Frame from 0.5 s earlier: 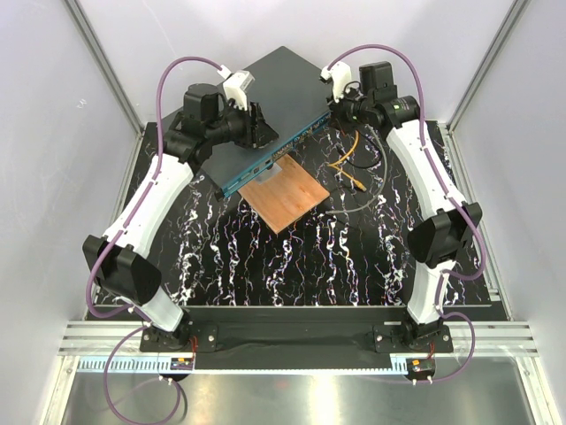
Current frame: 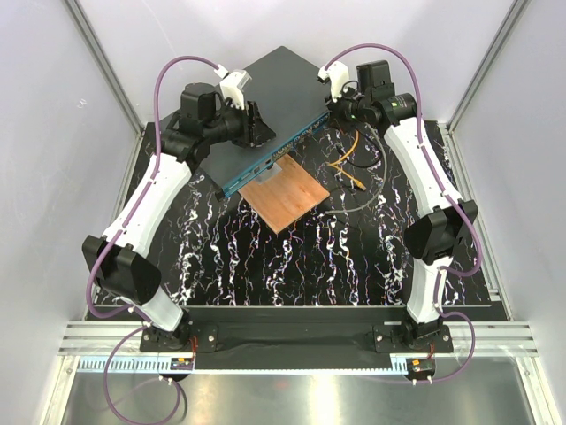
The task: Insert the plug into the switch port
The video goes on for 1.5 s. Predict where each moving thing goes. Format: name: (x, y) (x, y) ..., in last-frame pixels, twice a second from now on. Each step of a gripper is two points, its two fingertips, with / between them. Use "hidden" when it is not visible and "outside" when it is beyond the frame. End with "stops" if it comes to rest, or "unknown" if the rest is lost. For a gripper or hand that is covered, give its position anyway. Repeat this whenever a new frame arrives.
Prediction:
robot's left gripper: (265, 131)/(274, 134) (263, 131)/(272, 133) (227, 125)/(247, 129) (184, 165)/(215, 173)
robot's right gripper: (328, 124)/(328, 124) (328, 124)/(328, 124) (326, 135)/(326, 135) (350, 176)/(375, 164)

